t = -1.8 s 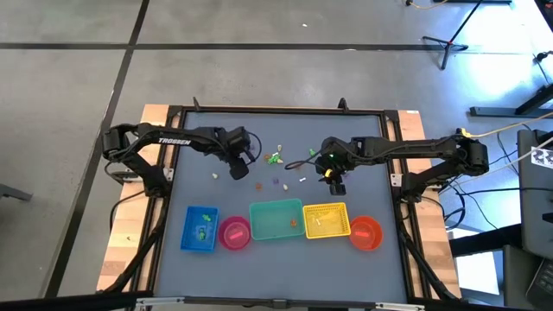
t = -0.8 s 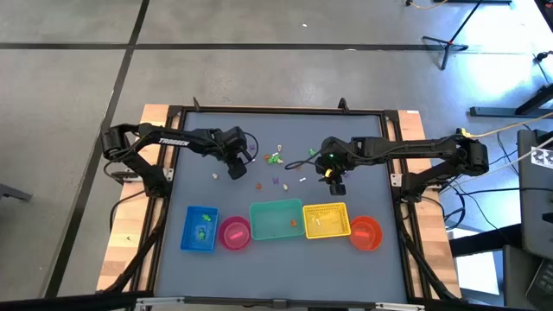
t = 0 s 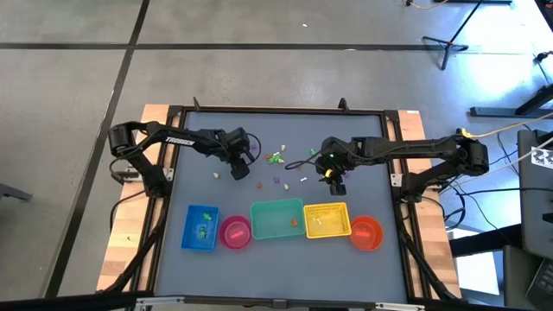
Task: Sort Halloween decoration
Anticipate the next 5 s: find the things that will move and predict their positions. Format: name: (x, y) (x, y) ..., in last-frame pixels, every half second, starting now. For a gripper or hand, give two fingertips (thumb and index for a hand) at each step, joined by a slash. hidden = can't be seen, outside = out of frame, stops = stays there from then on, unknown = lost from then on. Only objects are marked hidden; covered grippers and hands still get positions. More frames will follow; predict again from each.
robot's left gripper: (238, 160)/(242, 166) (240, 162)/(241, 165) (244, 160)/(244, 160) (248, 162)/(248, 162) (249, 202)/(249, 202) (240, 225)/(240, 225) (235, 222)/(236, 226) (238, 215)/(240, 221) stops
robot's right gripper: (319, 181)/(318, 173) (319, 181)/(318, 173) (319, 181)/(318, 173) (319, 181)/(318, 173) (319, 181)/(318, 173) (319, 181)/(318, 173) (319, 181)/(318, 173) (306, 173)/(305, 165) (297, 172)/(297, 164) stops

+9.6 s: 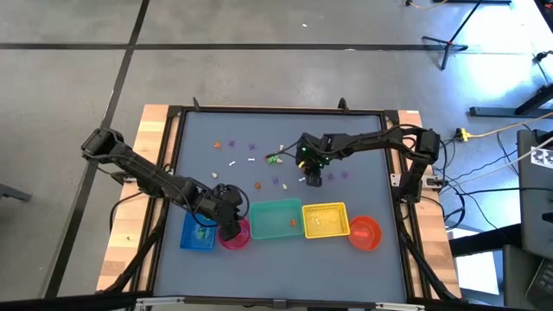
robot's left gripper: (241, 212)/(243, 219) (241, 212)/(243, 219) (241, 212)/(243, 219) (241, 212)/(243, 219) (241, 211)/(243, 218) (241, 213)/(243, 219) (241, 213)/(243, 219) (241, 212)/(243, 219) (241, 212)/(243, 219) (241, 212)/(243, 219) (244, 202)/(247, 208)
robot's right gripper: (305, 173)/(305, 166) (303, 174)/(303, 167) (303, 174)/(303, 168) (303, 173)/(303, 168) (287, 178)/(286, 173) (287, 215)/(284, 210) (288, 219)/(283, 207) (306, 201)/(300, 188) (317, 176)/(314, 163) (307, 177)/(304, 164) (306, 180)/(304, 168)

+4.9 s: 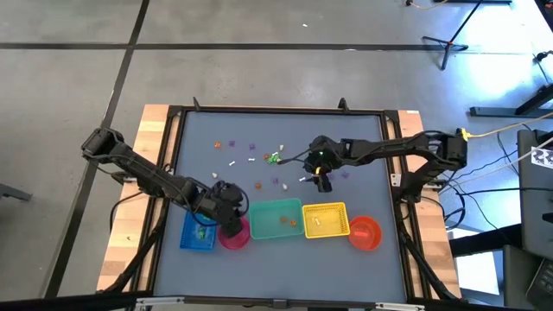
small white bone: (302, 179) (302, 179) (302, 179) (302, 179) (302, 179) (303, 180) (305, 187) (308, 194) (311, 202) (314, 209) hidden
robot's left gripper: (243, 206)/(246, 213) (252, 188)/(255, 193) (254, 187)/(257, 193) (254, 187)/(258, 193) (254, 187)/(258, 193) (254, 187)/(258, 193) (254, 187)/(258, 193) (254, 187)/(258, 193) (254, 184)/(258, 190) (255, 176)/(258, 182) (254, 170)/(259, 178)
robot's right gripper: (306, 181)/(304, 168) (305, 181)/(303, 169) (305, 183)/(303, 172) (304, 181)/(303, 176) (304, 180)/(303, 177) (304, 179)/(304, 178) (299, 176)/(299, 175) (310, 196)/(309, 194) (320, 215)/(319, 213) (320, 216)/(318, 212) (325, 214)/(320, 206)

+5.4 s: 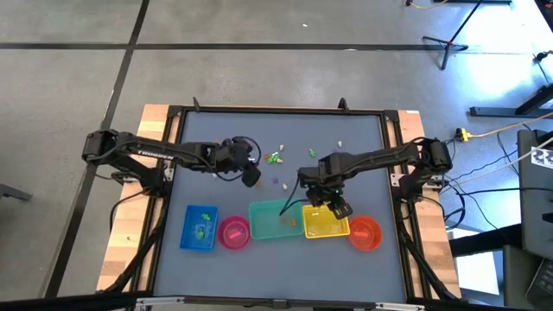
robot's left gripper: (252, 156)/(259, 163) (235, 154)/(242, 160) (213, 170)/(220, 176) (211, 171)/(220, 176) (211, 173)/(220, 179) stops
robot's right gripper: (331, 209)/(327, 201) (328, 193)/(325, 185) (318, 186)/(314, 178) stops

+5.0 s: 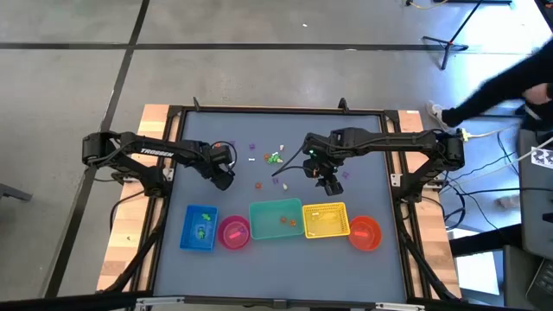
passer-by's hand: (524, 93)/(528, 99) (460, 27)/(467, 35) outside outside outside outside outside outside outside outside outside
robot's left gripper: (214, 177)/(218, 180) (215, 177)/(218, 179) (218, 176)/(220, 177) (248, 165)/(249, 167) (273, 162)/(274, 163) (280, 161)/(281, 162) (286, 166)/(287, 168) stops
robot's right gripper: (316, 186)/(313, 178) (316, 186)/(313, 178) (316, 186)/(313, 178) (315, 181)/(312, 172) (301, 171)/(299, 161) (309, 162)/(309, 152) (297, 168)/(296, 157) (290, 171)/(288, 160) stops

